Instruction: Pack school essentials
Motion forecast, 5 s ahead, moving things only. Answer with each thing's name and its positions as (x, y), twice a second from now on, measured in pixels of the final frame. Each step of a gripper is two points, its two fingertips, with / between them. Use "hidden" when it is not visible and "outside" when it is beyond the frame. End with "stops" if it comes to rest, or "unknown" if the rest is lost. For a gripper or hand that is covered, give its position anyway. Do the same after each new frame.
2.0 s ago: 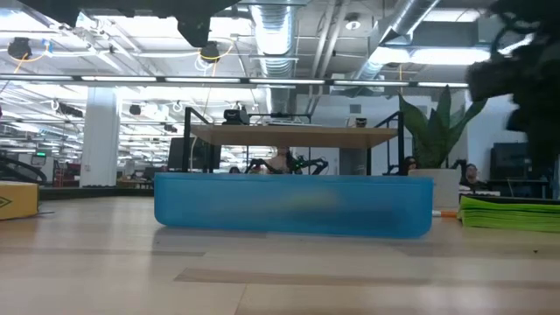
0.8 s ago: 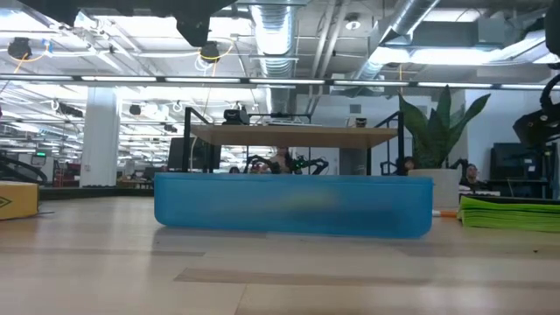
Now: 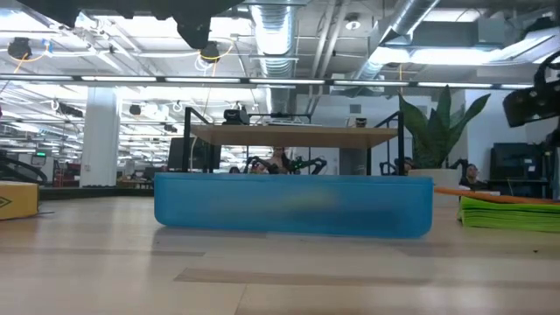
orange pencil: (520, 200) (451, 135) (358, 73) (296, 136) (295, 210) stops
robot's left gripper: outside outside outside outside outside (141, 77)/(137, 68) (58, 154)/(57, 152) (31, 182)/(29, 183) outside (5, 210)/(2, 213) (28, 198)/(28, 198)
robot's right gripper: outside (529, 164)/(529, 164) (405, 102)/(405, 102) (368, 162)/(368, 162) (390, 171)/(384, 173) (361, 77)/(356, 89) (347, 44)/(340, 60) (347, 42)/(340, 59) (346, 42)/(340, 59) (342, 43)/(337, 59) (342, 43)/(336, 59)

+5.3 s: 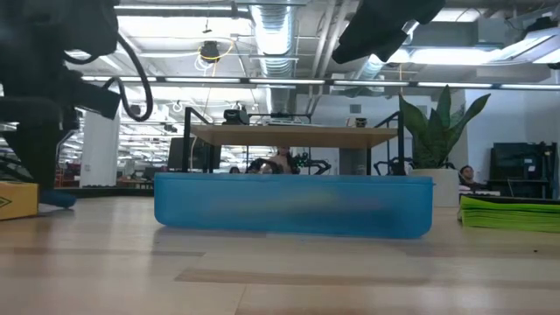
flat blue eraser: (53, 198) (51, 205) (51, 207) (51, 207) (73, 207) (100, 207) (124, 208) (124, 208) (129, 208) (134, 208) (136, 207)
robot's left gripper: (48, 187)/(48, 187) (52, 181)/(52, 181) (69, 180)/(57, 183) (35, 188)/(16, 193) (54, 200)/(33, 209) (96, 198)/(79, 208) (142, 186)/(127, 193) (112, 202)/(98, 207) (113, 202)/(106, 202) (115, 207)/(110, 207) (121, 203)/(118, 204)
robot's right gripper: (342, 44)/(337, 59) (342, 44)/(337, 59) (341, 43)/(336, 58) (339, 40)/(333, 55) (338, 38)/(333, 54) (338, 38)/(332, 54) (338, 38)/(332, 54) (339, 38)/(333, 54) (331, 61)/(327, 74) (323, 78)/(320, 89) (324, 81)/(321, 92)

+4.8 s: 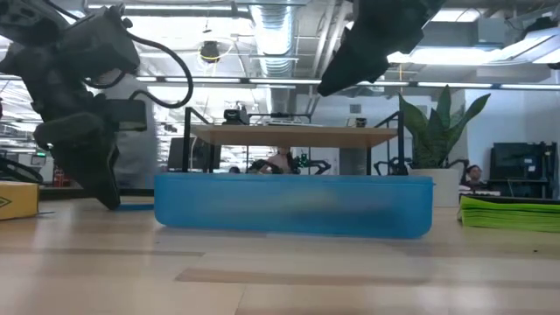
flat blue eraser: (136, 207) (136, 207) (136, 207) (136, 207) (136, 201) (133, 202) (129, 204) (125, 207) (133, 204) (146, 204) (153, 207)
robot's left gripper: (118, 206)/(115, 206) (140, 185)/(138, 185) (147, 205)/(147, 210) (152, 211)/(153, 213) (156, 210)/(156, 210) (159, 177)/(159, 177) (143, 187)/(143, 187) (122, 216)/(120, 220) (128, 211)/(128, 211) (154, 187)/(154, 187) (150, 178)/(149, 178)

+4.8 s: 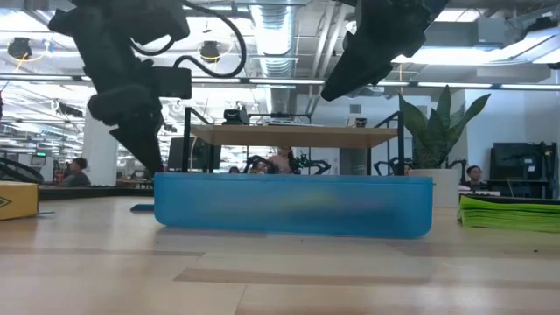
flat blue eraser: (153, 207) (153, 207) (158, 202) (169, 185) (202, 129) (242, 173) (241, 213) stops
robot's left gripper: (159, 175)/(159, 175) (154, 191)/(150, 194) (155, 215)/(152, 219) (158, 202)/(158, 202) (217, 123)/(217, 123) (257, 154)/(253, 150) (259, 65)/(252, 51) (257, 4)/outside stops
robot's right gripper: (329, 86)/(326, 97) (329, 86)/(325, 96) (329, 86)/(326, 96) (329, 86)/(326, 97) (355, 59)/(351, 70) (381, 42)/(375, 52) (446, 84)/(438, 91) (493, 138)/(476, 140) (519, 196)/(496, 192) (536, 243)/(512, 228) (533, 233)/(525, 229)

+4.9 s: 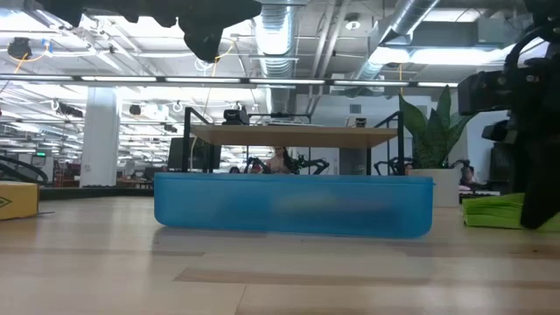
green sticky note pad: (516, 214) (514, 204) (492, 176) (367, 106) (352, 165) (345, 188) stops
robot's left gripper: (256, 5)/outside (257, 6)/outside (257, 5)/outside (258, 7)/outside (259, 8)/outside (264, 24)/(259, 10) (238, 25)/(232, 8) (118, 86)/(110, 70) (37, 115)/(30, 101) (14, 79)/(12, 72) outside
robot's right gripper: (536, 237)/(524, 230) (528, 225)/(527, 224) (499, 175)/(498, 175) (375, 94)/(374, 95) (367, 154)/(361, 156) (355, 114)/(344, 127) (350, 67)/(339, 84) (348, 65)/(337, 80) (345, 70)/(334, 82) (339, 77)/(328, 86) (329, 87)/(319, 92)

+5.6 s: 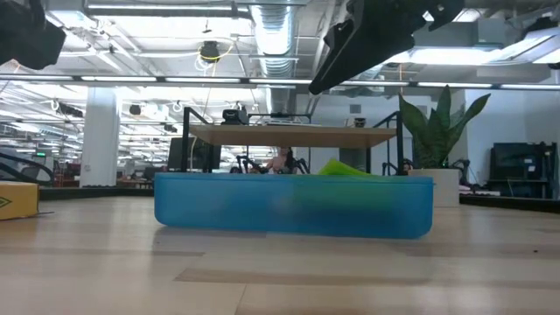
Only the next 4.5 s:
robot's right gripper: (324, 84)/(313, 91) (324, 83)/(313, 91) (325, 84)/(313, 91) (325, 84)/(314, 91) (325, 85)/(314, 92) (328, 88)/(317, 95) (330, 90)/(320, 98) (330, 90)/(321, 98) (337, 96)/(327, 103) (337, 96)/(328, 104)

